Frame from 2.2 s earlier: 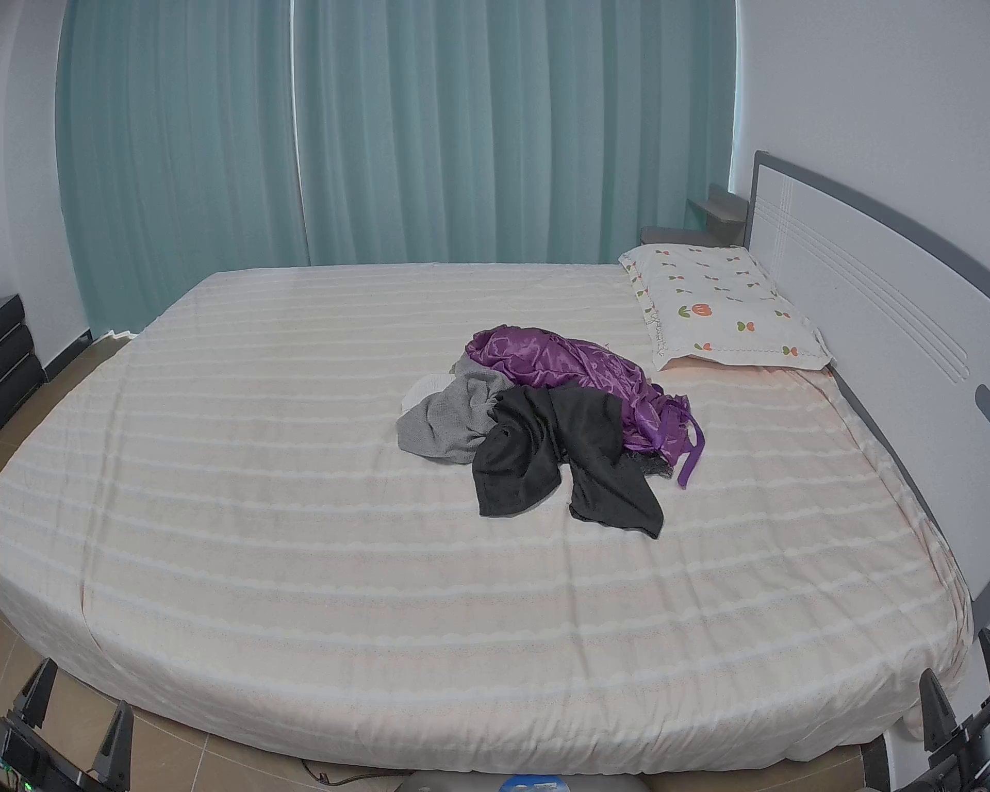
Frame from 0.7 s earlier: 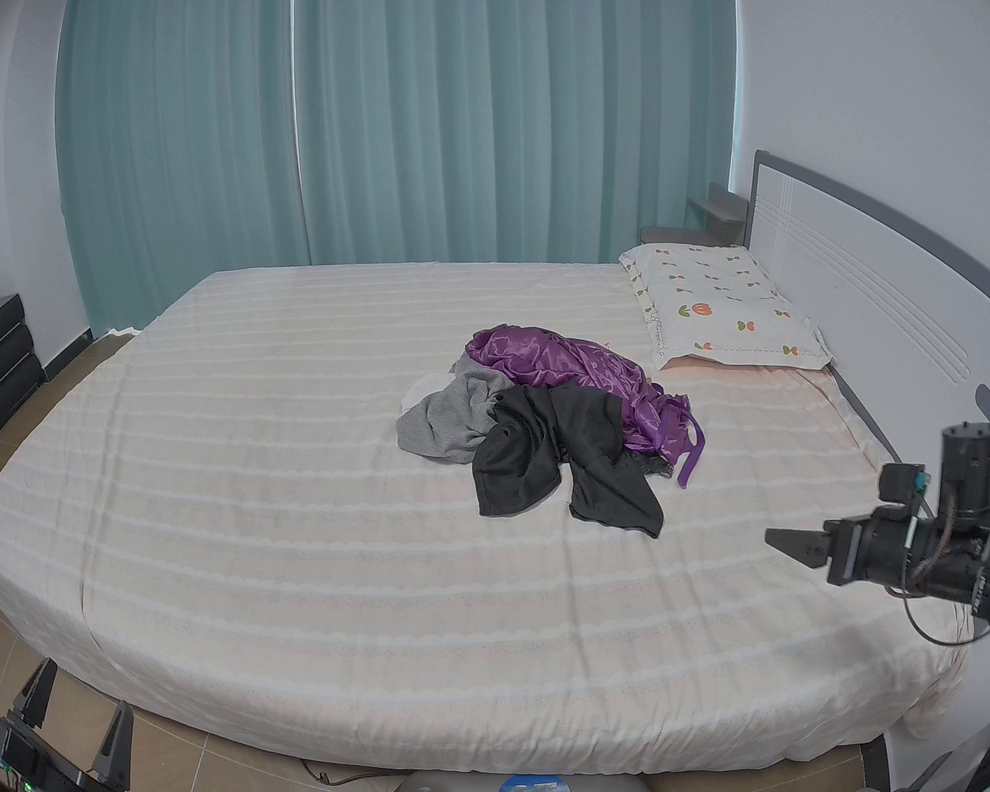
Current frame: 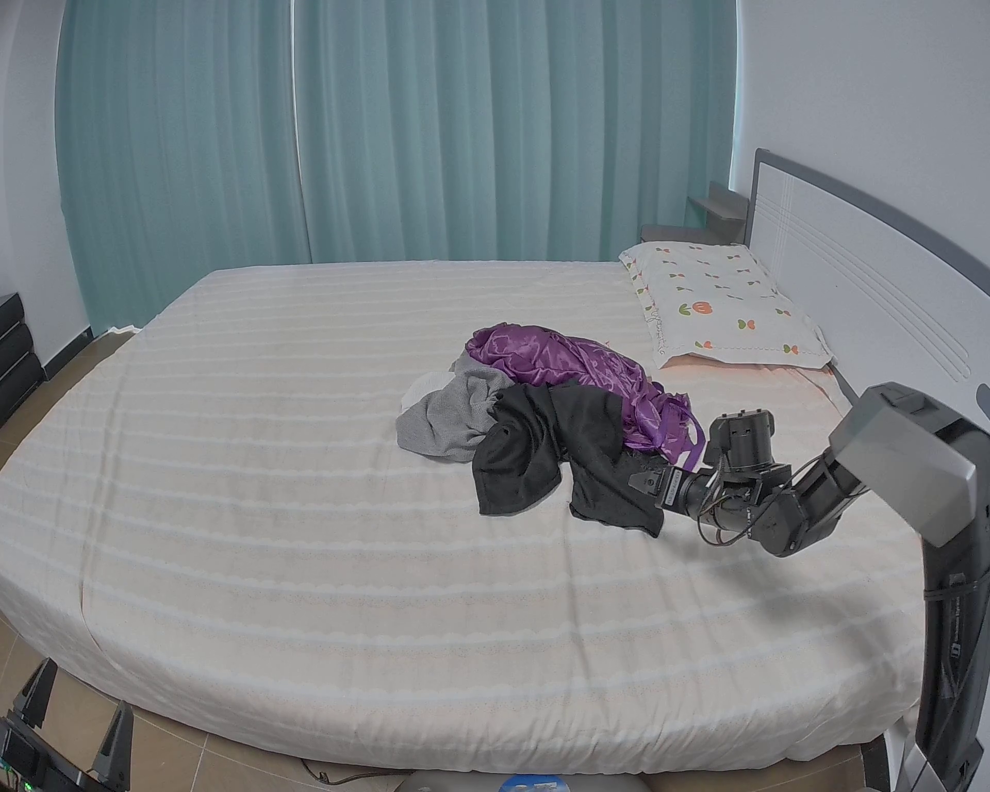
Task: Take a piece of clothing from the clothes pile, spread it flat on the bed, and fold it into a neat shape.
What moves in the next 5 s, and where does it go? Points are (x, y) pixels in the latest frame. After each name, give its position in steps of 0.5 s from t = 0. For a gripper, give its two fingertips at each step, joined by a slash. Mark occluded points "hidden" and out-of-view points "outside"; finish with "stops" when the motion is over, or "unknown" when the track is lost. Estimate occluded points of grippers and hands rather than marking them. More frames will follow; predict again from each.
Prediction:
black T-shirt: (563, 452) (563, 452) (562, 451) (562, 450) (563, 451) (568, 465) (591, 483) (609, 486) (613, 487) (617, 483) (621, 479)
robot's left gripper: (53, 661)/(124, 703) (53, 661)/(124, 703) (53, 661)/(124, 703) (53, 661)/(124, 703) (53, 661)/(124, 703) (53, 661)/(124, 703) (54, 661)/(125, 704) (56, 662)/(126, 705) (39, 617)/(99, 665) (157, 598)/(225, 642) (297, 600)/(369, 624)
robot's right gripper: (636, 481)/(689, 500) (620, 498)/(671, 518) (611, 504)/(653, 520) (623, 506)/(627, 508) (634, 503)/(637, 506) (640, 471)/(643, 474) (665, 426)/(668, 428) (675, 400)/(678, 403) (677, 398)/(679, 400) (687, 378)/(689, 380) (676, 368)/(679, 370)

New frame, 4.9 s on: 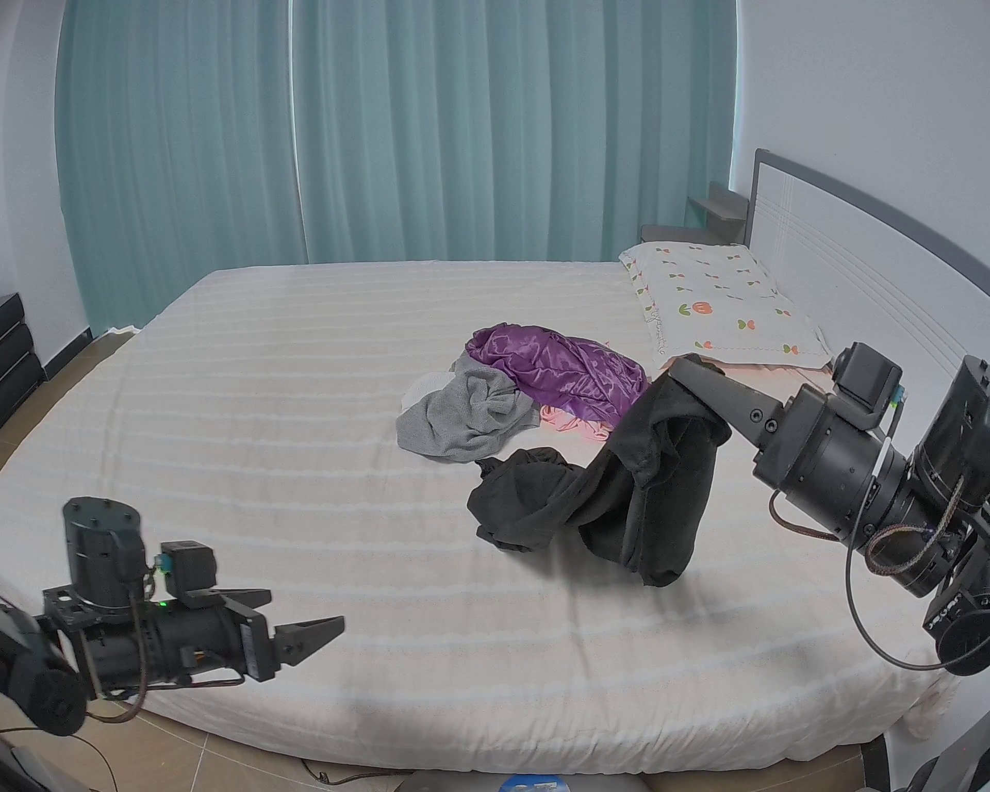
black T-shirt: (620, 480) (622, 478) (623, 480) (636, 471) (635, 479) (614, 499) (584, 524) (554, 549) (548, 546) (541, 543) (541, 537)
robot's left gripper: (267, 595)/(338, 621) (403, 601)/(477, 623) (462, 561)/(533, 574) (470, 544)/(527, 550) (446, 554)/(451, 555) (380, 456)/(385, 455) (334, 394)/(338, 391) (354, 506)/(358, 503) (359, 532)/(363, 529) (360, 523)/(364, 520) (354, 509)/(358, 506)
robot's right gripper: (678, 369)/(681, 371) (680, 366)/(682, 368) (690, 349)/(692, 352) (715, 297)/(717, 301) (729, 291)/(731, 295) (734, 244)/(737, 247) (729, 274)/(732, 278) (680, 423)/(682, 427) (672, 448)/(675, 450) (676, 446)/(679, 449) (681, 440)/(684, 443)

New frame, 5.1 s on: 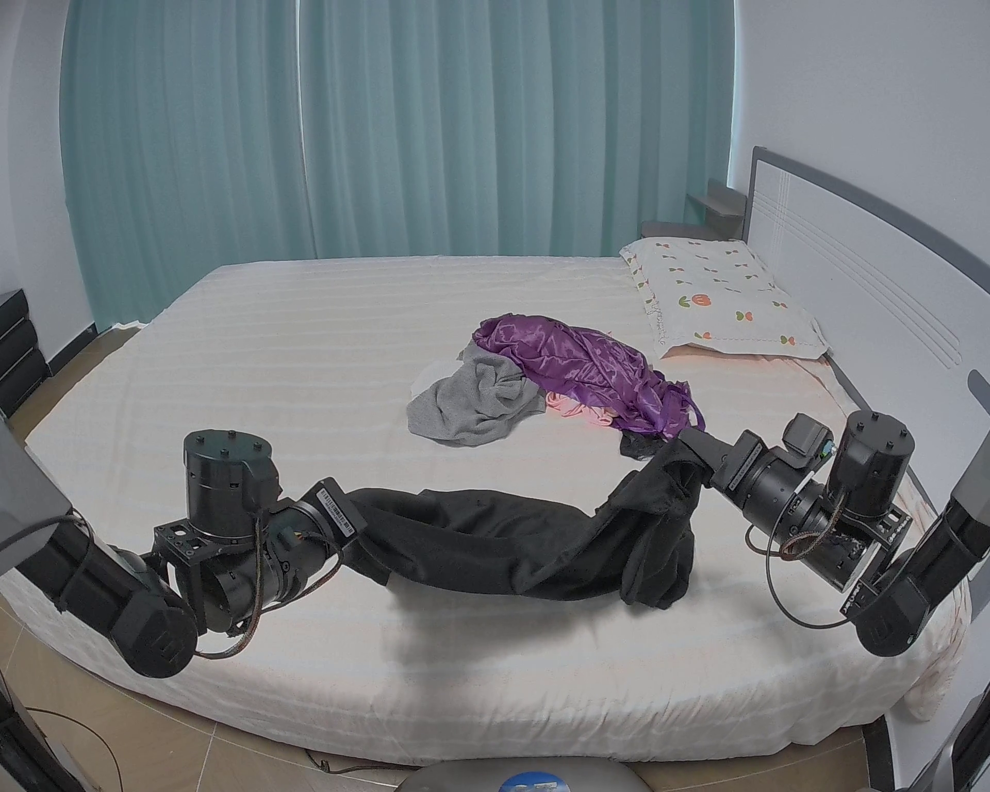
black T-shirt: (541, 535) (564, 538) (577, 540) (575, 541) (574, 544) (575, 548) (570, 552) (561, 532) (549, 474) (553, 449) (566, 489)
robot's left gripper: (353, 506)/(357, 503) (351, 501)/(355, 498) (348, 495)/(352, 492) (339, 485)/(343, 481) (335, 482)/(338, 478) (331, 482)/(335, 478) (327, 492)/(331, 489) (313, 508)/(318, 504) (281, 454)/(285, 450) (319, 362)/(324, 357) (370, 385)/(374, 381)
robot's right gripper: (685, 436)/(688, 439) (699, 429)/(703, 431) (701, 420)/(705, 423) (704, 413)/(707, 416) (704, 413)/(707, 416) (704, 420)/(707, 422) (735, 446)/(738, 449) (781, 440)/(783, 442) (858, 298)/(859, 303) (833, 212)/(835, 217) (762, 260)/(765, 264)

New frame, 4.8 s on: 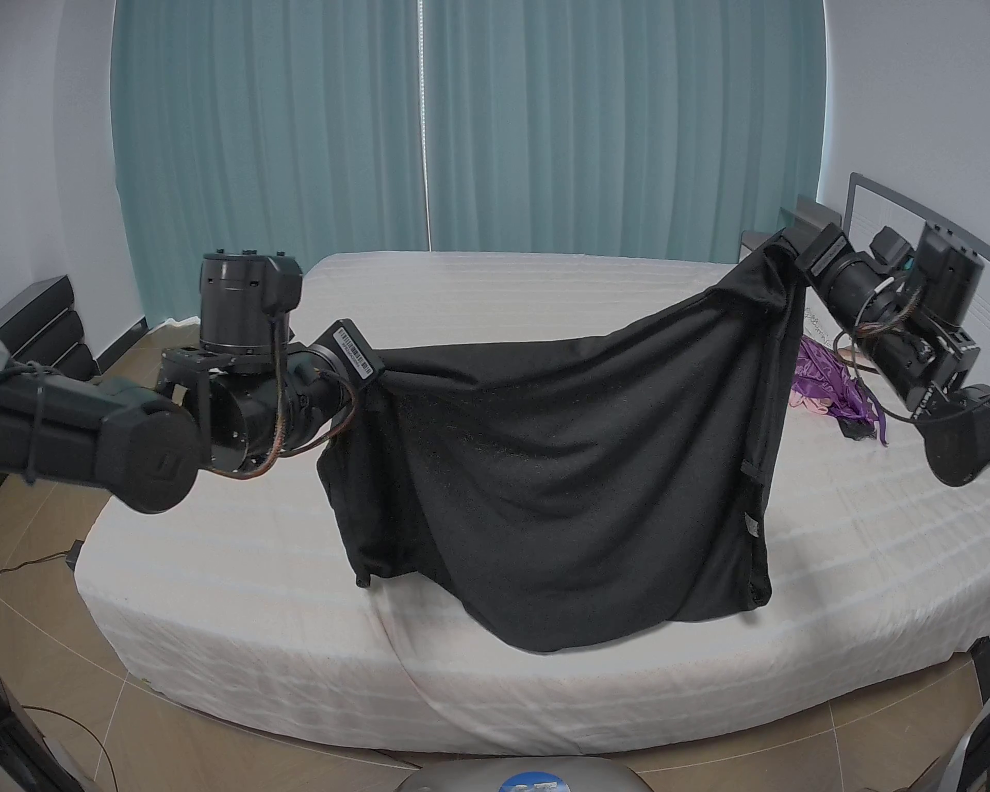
black T-shirt: (569, 464) (560, 526) (554, 540) (548, 553) (544, 562) (544, 562) (544, 562) (544, 562) (546, 562) (558, 558) (560, 558)
robot's left gripper: (356, 369)/(361, 365) (386, 419)/(390, 416) (410, 466)/(416, 460) (361, 485)/(401, 439) (343, 508)/(385, 465) (322, 560)/(368, 514) (316, 571)/(353, 513) (312, 582)/(348, 524) (313, 584)/(349, 527) (313, 587)/(350, 530) (313, 591)/(351, 535)
robot's right gripper: (790, 237)/(793, 241) (725, 309)/(728, 313) (695, 391)/(701, 395) (690, 389)/(730, 421) (697, 420)/(737, 451) (693, 458)/(737, 487) (647, 498)/(699, 513) (633, 509)/(685, 514) (679, 497)/(682, 497) (734, 472)/(739, 474) (727, 469)/(768, 497)

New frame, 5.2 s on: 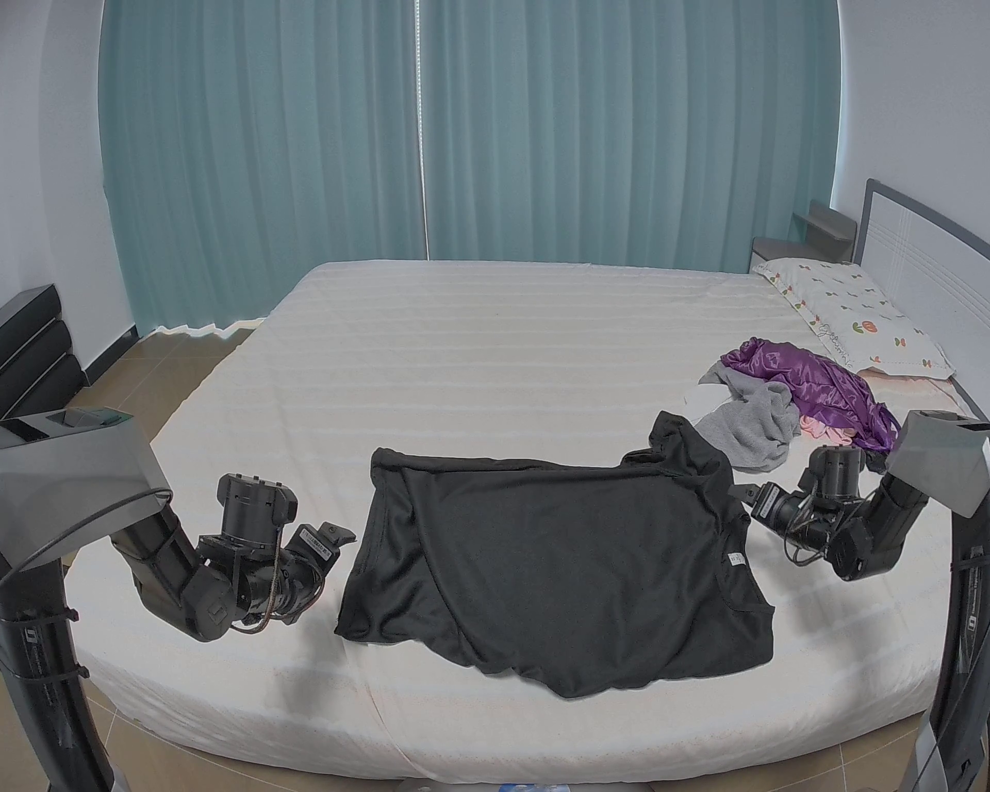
black T-shirt: (560, 558) (559, 550) (556, 536) (535, 535) (519, 533) (518, 521) (518, 518) (518, 518) (517, 518) (514, 520) (510, 522)
robot's left gripper: (313, 592)/(351, 536) (313, 614)/(353, 559) (313, 620)/(352, 565) (314, 621)/(353, 565) (312, 620)/(351, 565) (311, 609)/(352, 557) (305, 603)/(351, 558) (300, 601)/(349, 560) (291, 585)/(339, 545) (301, 565)/(304, 563) (268, 565)/(271, 563)
robot's right gripper: (732, 492)/(772, 520) (753, 535)/(782, 574) (746, 560)/(772, 603) (746, 563)/(773, 605) (742, 567)/(769, 608) (739, 569)/(767, 610) (733, 573)/(762, 613) (731, 579)/(760, 619) (729, 582)/(758, 622) (728, 583)/(758, 622) (709, 589)/(747, 621)

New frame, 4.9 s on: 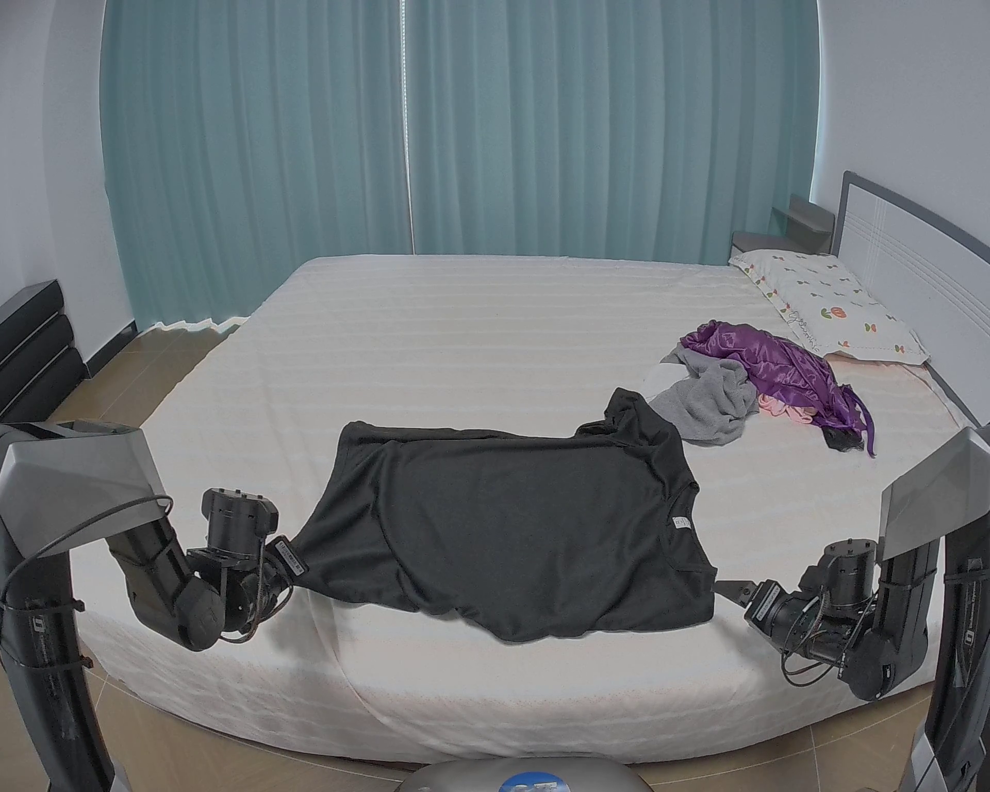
black T-shirt: (510, 521) (507, 523) (504, 519) (501, 510) (501, 499) (501, 495) (501, 495) (506, 506) (514, 524) (523, 543) (523, 565)
robot's left gripper: (277, 565)/(280, 563) (261, 563)/(264, 561) (261, 556)/(264, 554) (265, 554)/(267, 552) (266, 558)/(269, 556) (267, 559)/(269, 556) (266, 559)/(269, 556) (266, 560)/(268, 558) (255, 586)/(258, 584) (254, 630)/(258, 629) (257, 649)/(261, 648)
robot's right gripper: (718, 587)/(753, 621) (697, 586)/(725, 604) (705, 543)/(707, 544) (697, 468)/(699, 470) (675, 450)/(690, 461) (658, 482)/(700, 510) (623, 527)/(667, 552) (651, 545)/(654, 546) (697, 577)/(700, 579) (742, 618)/(745, 620) (737, 659)/(754, 664)

